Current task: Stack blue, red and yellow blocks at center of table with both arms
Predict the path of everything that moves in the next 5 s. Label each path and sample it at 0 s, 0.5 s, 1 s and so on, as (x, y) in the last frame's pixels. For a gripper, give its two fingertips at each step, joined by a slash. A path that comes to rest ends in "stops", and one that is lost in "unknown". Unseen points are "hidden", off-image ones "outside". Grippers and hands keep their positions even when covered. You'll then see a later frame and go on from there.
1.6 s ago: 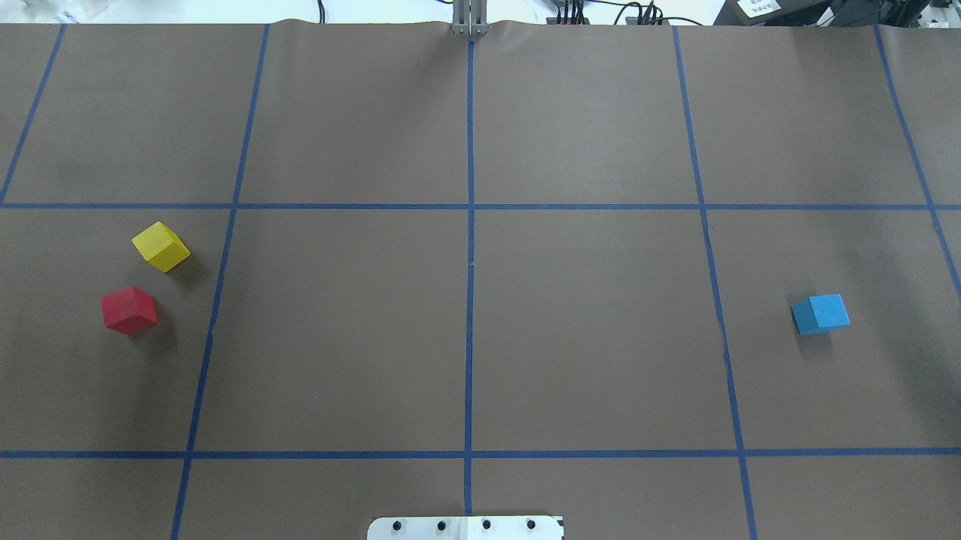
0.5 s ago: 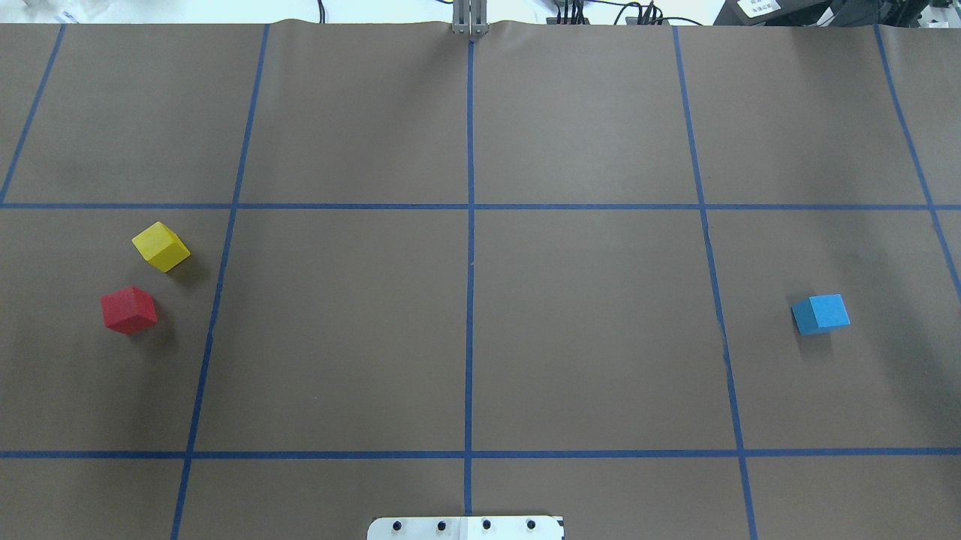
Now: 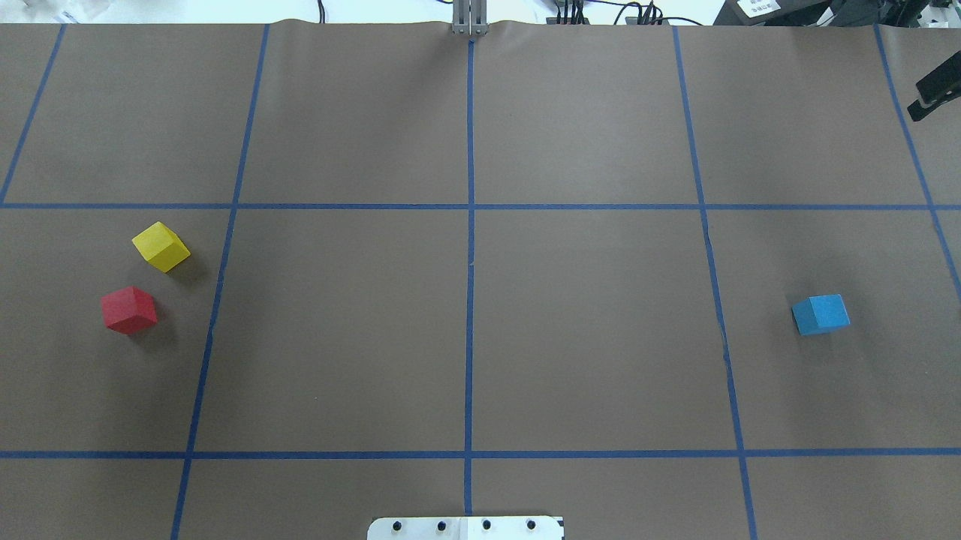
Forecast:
blue block: (820, 315) (820, 315) (820, 315) (820, 315) (821, 315) (820, 308) (786, 269) (659, 224) (527, 219) (462, 248) (458, 260)
robot's right gripper: (916, 117)/outside (864, 211)/(918, 200) (827, 264)/(880, 262) (812, 302)/(865, 296) (806, 316)/(857, 309) (805, 309)/(835, 305) (739, 242)/(771, 240) (604, 198)/(636, 193) (503, 224)/(534, 223) (449, 247)/(480, 251) (447, 258)/(478, 261)

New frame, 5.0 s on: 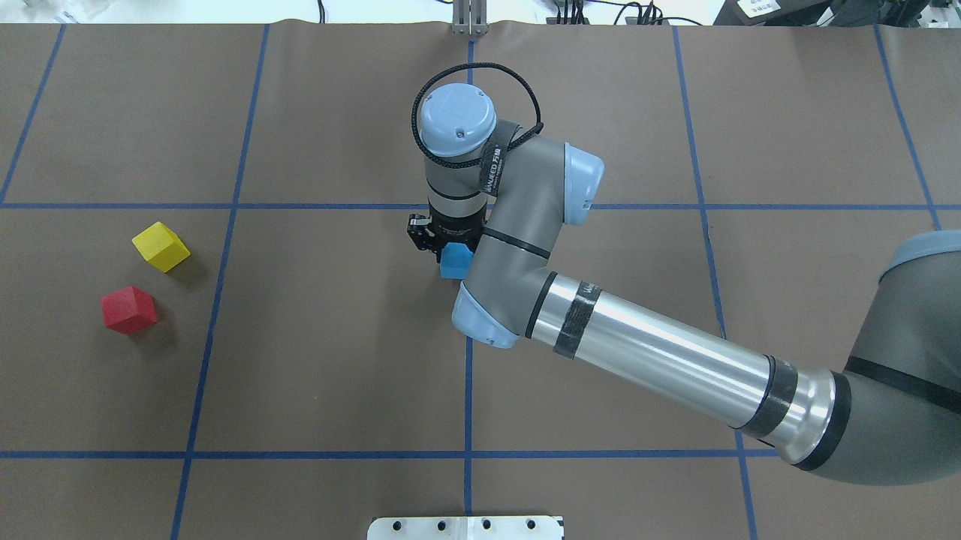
red block: (129, 310) (129, 310) (129, 310) (129, 310) (129, 310) (129, 310) (129, 310) (130, 312) (131, 308) (131, 302) (139, 293)
robot's left gripper: outside outside outside outside (13, 203)/(76, 197) (73, 269)/(135, 258) (85, 300)/(146, 292) (91, 313)/(152, 306) (108, 314)/(148, 309) (116, 306)/(151, 303) (126, 291)/(166, 294)
robot's right gripper: (446, 258)/(477, 261) (457, 263)/(488, 264) (442, 241)/(494, 244) (497, 183)/(556, 189) (668, 145)/(726, 142) (713, 149)/(771, 143) (717, 152)/(774, 146) (718, 153)/(775, 148) (721, 156)/(778, 151) stops

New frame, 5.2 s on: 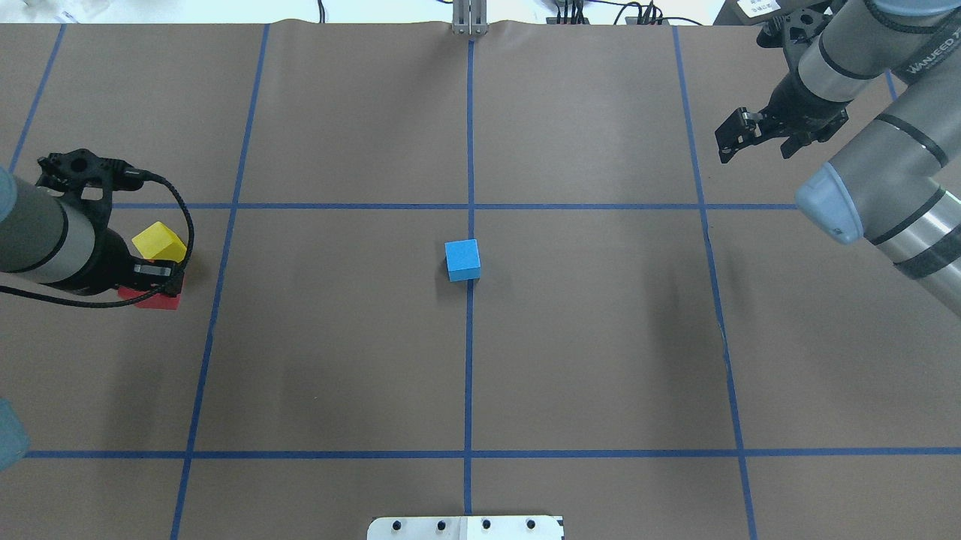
red block: (150, 287) (300, 238) (398, 223) (449, 228) (458, 229) (461, 238) (462, 243) stops
robot's left gripper: (168, 269)/(209, 273) (288, 234)/(328, 235) (387, 223)/(423, 221) (435, 231)/(469, 228) (442, 233)/(475, 230) (445, 240)/(479, 237) (446, 247)/(479, 245) (445, 250)/(478, 247) (435, 248)/(492, 242) (411, 225)/(473, 215) (241, 254)/(306, 248)

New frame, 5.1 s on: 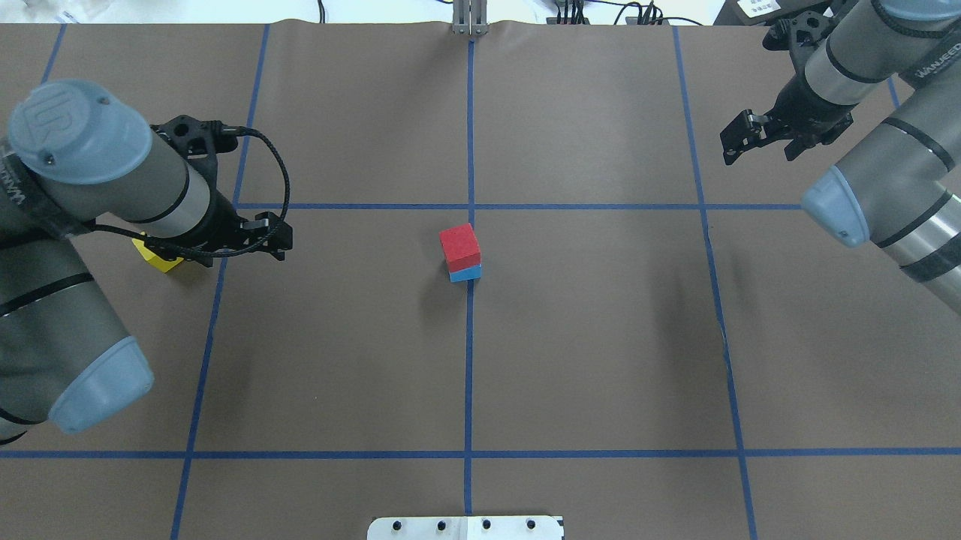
yellow block: (161, 246) (161, 246) (161, 246) (161, 246) (161, 246) (161, 246) (161, 244) (170, 234) (197, 208) (253, 197) (380, 218)
robot's left gripper: (217, 260)/(282, 255) (168, 276)/(227, 277) (134, 263)/(193, 260) (121, 260)/(180, 248) (138, 255)/(195, 239) (137, 258)/(193, 241) (140, 258)/(194, 242) (154, 253)/(186, 244) (149, 227)/(183, 218) (260, 211)/(297, 205) (367, 228)/(403, 222)

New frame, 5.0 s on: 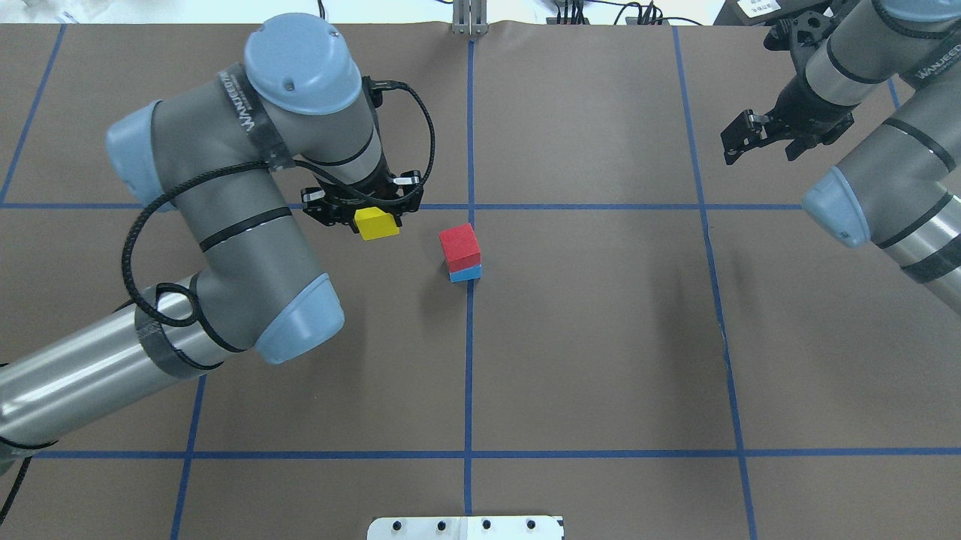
yellow block: (375, 218) (428, 223) (438, 229) (451, 227) stops
robot's left gripper: (361, 227)/(397, 222) (414, 236)/(451, 228) (429, 238)/(465, 230) (439, 236)/(474, 228) (443, 237)/(478, 229) (446, 240)/(481, 231) (438, 242)/(482, 231) (430, 239)/(491, 225) (346, 232)/(411, 223) (134, 228)/(199, 233) outside
robot's right gripper: (729, 160)/(786, 155) (730, 160)/(787, 156) (730, 160)/(786, 155) (730, 160)/(786, 156) (731, 161)/(788, 157) (732, 162)/(789, 158) (732, 162)/(789, 158) (733, 162)/(789, 157) (748, 143)/(804, 138) (764, 132)/(822, 128) (824, 118)/(884, 118)

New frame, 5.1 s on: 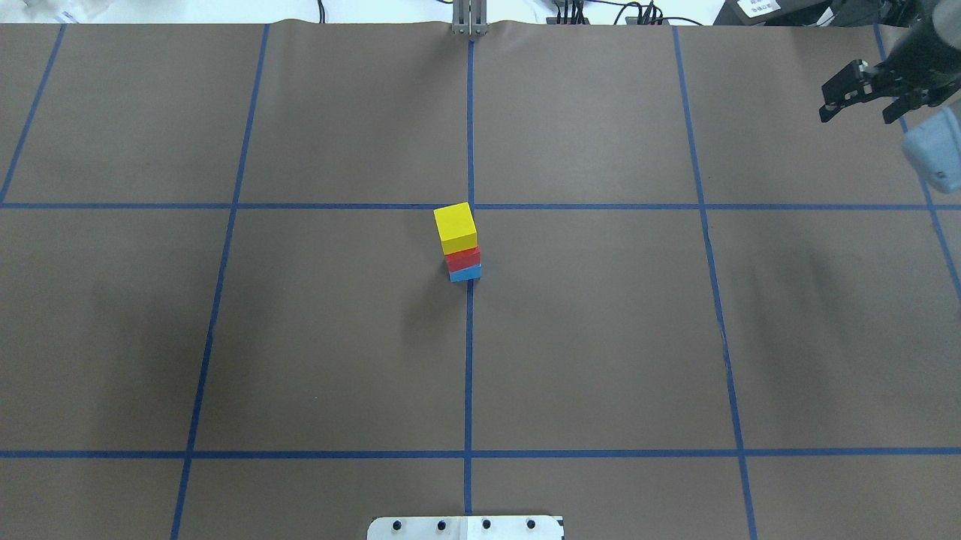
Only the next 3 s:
robot's right gripper: (844, 112)/(904, 115) (956, 119)/outside outside outside outside stops

